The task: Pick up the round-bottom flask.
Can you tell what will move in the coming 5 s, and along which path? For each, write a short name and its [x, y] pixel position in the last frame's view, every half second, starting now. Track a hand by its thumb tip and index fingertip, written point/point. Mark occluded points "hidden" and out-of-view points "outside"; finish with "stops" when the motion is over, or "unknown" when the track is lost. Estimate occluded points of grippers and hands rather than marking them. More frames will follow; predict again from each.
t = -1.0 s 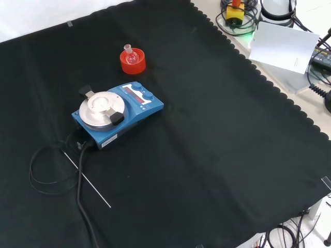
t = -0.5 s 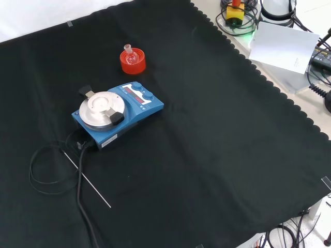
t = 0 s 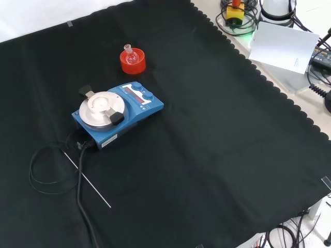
white five-fingered robot hand: outside outside outside outside [138, 29]/[111, 23] [135, 36]/[112, 32] [134, 42]/[114, 40] [135, 47]/[116, 46] [136, 50]/[119, 48] [137, 51]/[122, 49] [136, 51]/[123, 49]

